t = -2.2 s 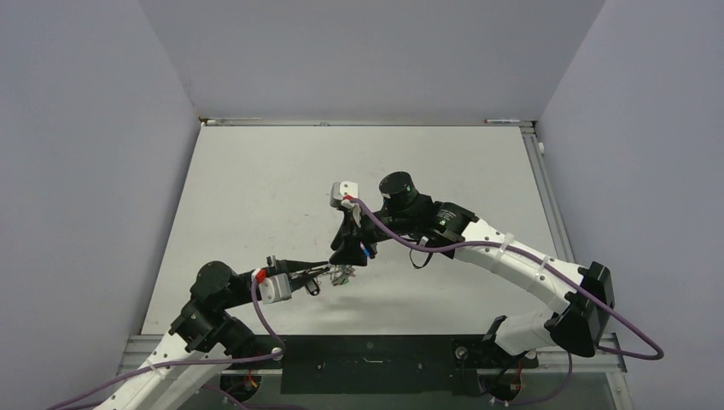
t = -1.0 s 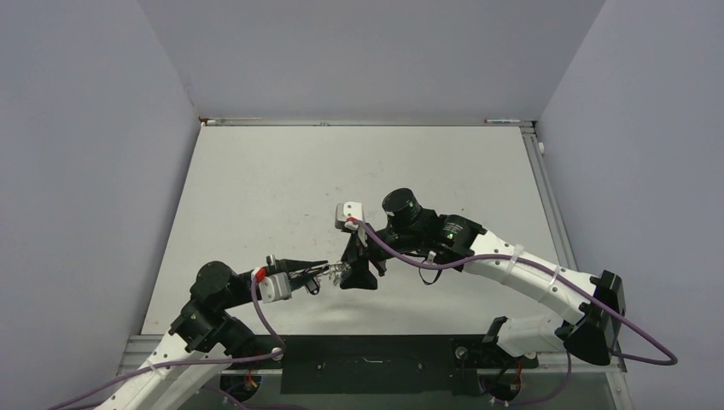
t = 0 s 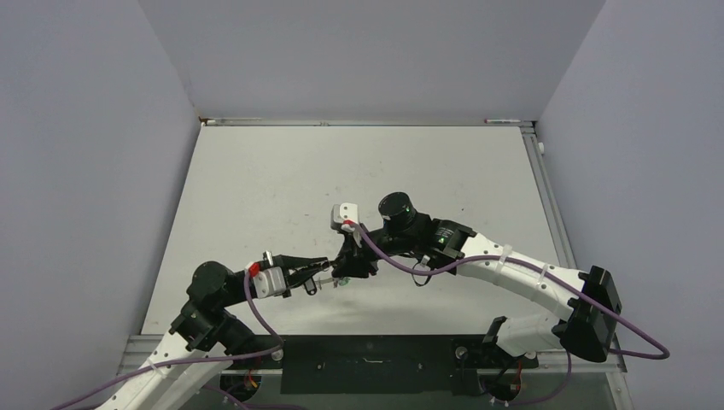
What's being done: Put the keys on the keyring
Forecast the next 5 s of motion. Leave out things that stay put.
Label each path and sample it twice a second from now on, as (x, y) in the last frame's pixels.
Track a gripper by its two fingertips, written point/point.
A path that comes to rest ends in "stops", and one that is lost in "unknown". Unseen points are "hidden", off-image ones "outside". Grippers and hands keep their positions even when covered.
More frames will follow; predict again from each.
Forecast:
large metal keyring with tagged keys: (327, 273) (326, 272) (329, 257) (340, 232) (336, 233) (335, 235) (333, 236) (332, 236) (330, 239) (325, 246) (325, 253)
robot's left gripper: (328, 260)/(329, 264) (326, 253)/(331, 270) (320, 241)/(329, 268) (314, 230)/(325, 256) (330, 233)/(335, 244) (328, 233)/(332, 241) (328, 232)/(331, 237) (330, 233)/(331, 235) (328, 234)/(329, 236) (322, 235)/(323, 237) (319, 234)/(321, 237)
robot's right gripper: (332, 272)/(332, 266) (332, 271)/(332, 265) (340, 258)/(341, 252) (347, 237)/(349, 232) (342, 239)/(344, 234) (342, 239)/(344, 234) (339, 242)/(341, 237) (336, 242)/(338, 237) (336, 243)/(338, 237) (325, 254)/(330, 239) (322, 259)/(330, 235)

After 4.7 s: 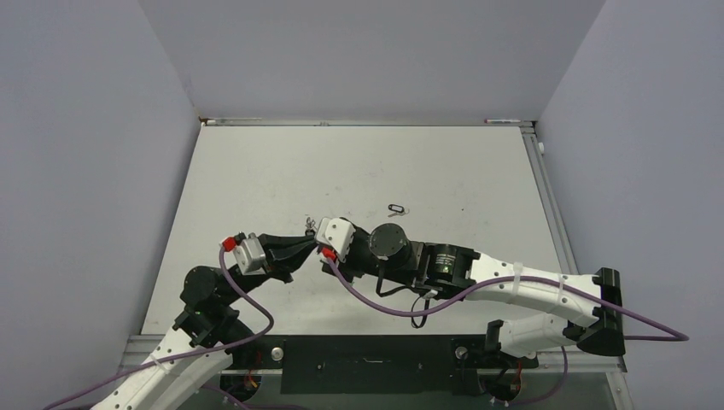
large metal keyring with tagged keys: (325, 249) (326, 256) (329, 260) (331, 262) (332, 263) (333, 265) (333, 265) (331, 265) (329, 267) stops
robot's left gripper: (321, 234)/(322, 237) (321, 238)/(322, 240) (322, 244)/(323, 247) (322, 246)/(323, 249) stops
robot's right gripper: (322, 258)/(329, 237) (333, 249)/(339, 226) (335, 242)/(335, 225) (331, 253)/(329, 241) (325, 252)/(323, 241) (325, 255)/(322, 246) stops

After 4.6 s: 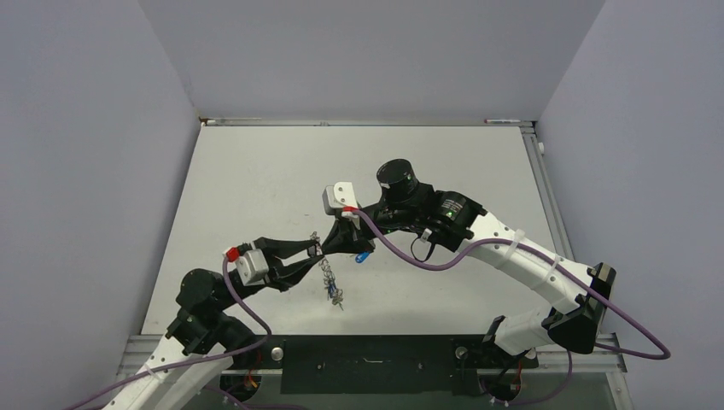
robot's left gripper: (316, 241)/(322, 253) (315, 243)/(320, 254) (320, 246)/(323, 253) stops
robot's right gripper: (322, 252)/(321, 248) (324, 252)/(323, 249) (325, 252)/(324, 249) (325, 255)/(324, 252) (325, 256)/(324, 253) (323, 265)/(320, 231) (338, 250)/(336, 226) (332, 251)/(329, 236) (327, 253)/(325, 242) stops

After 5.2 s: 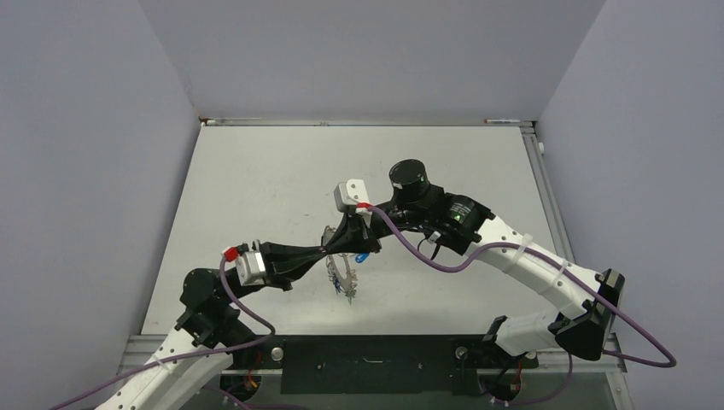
large metal keyring with tagged keys: (338, 264) (335, 267) (333, 272) (334, 273) (320, 291) (301, 292) (300, 289) (310, 280) (319, 272) (327, 267) (329, 266)
robot's left gripper: (326, 247)/(328, 251) (326, 249)/(327, 252) (324, 247)/(327, 255) (323, 249)/(326, 256) (323, 252)/(324, 255) (308, 237)/(316, 244) (242, 218)/(260, 219) (218, 225)/(238, 222) stops
robot's right gripper: (325, 252)/(325, 249) (325, 254)/(325, 250) (326, 258)/(325, 254) (324, 261)/(323, 257) (319, 261)/(318, 257) (335, 244)/(348, 229) (281, 256)/(296, 241) (273, 272)/(285, 258) (315, 260)/(325, 249) (317, 241)/(330, 229) (316, 245)/(326, 238)

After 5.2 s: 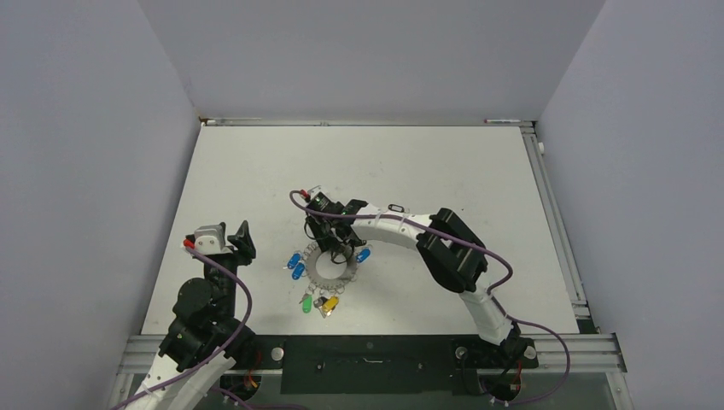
large metal keyring with tagged keys: (330, 266) (334, 263) (335, 264) (333, 253) (334, 257) (342, 265) (343, 253) (338, 246) (336, 239) stops
robot's left gripper: (223, 222)/(243, 220) (223, 222)/(243, 220) (226, 221)/(246, 220) (241, 220)/(264, 225) (284, 229)/(305, 251) (324, 240)/(333, 265) (326, 231)/(335, 250) (323, 225)/(334, 242) (325, 220)/(337, 237) stops
robot's right gripper: (325, 245)/(336, 239) (334, 240)/(339, 237) (341, 239)/(344, 238) (330, 226)/(332, 224) (334, 236)/(334, 234) (338, 243)/(338, 241) (337, 228)/(337, 225) (333, 218)/(334, 215) stops

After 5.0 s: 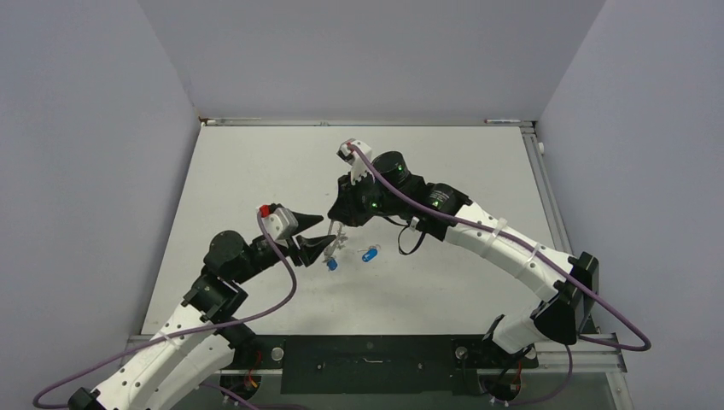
large metal keyring with tagged keys: (336, 236) (331, 238) (327, 241) (322, 243) (318, 245) (312, 243) (312, 243) (315, 243) stops
robot's left gripper: (323, 218)/(335, 234) (328, 222)/(338, 239) (318, 219)/(332, 240) (321, 221)/(328, 232) (323, 226)/(327, 232) (323, 228)/(327, 234) (323, 231)/(324, 233) (324, 236)/(326, 238) (323, 226)/(324, 228) stops
robot's right gripper: (330, 214)/(332, 212) (327, 217)/(330, 216) (326, 220)/(328, 218) (322, 226)/(324, 225) (318, 230)/(320, 228) (318, 231)/(321, 230) (319, 232)/(321, 230) (307, 232)/(318, 225) (323, 211)/(334, 200) (323, 217)/(331, 210) (318, 226)/(329, 215)

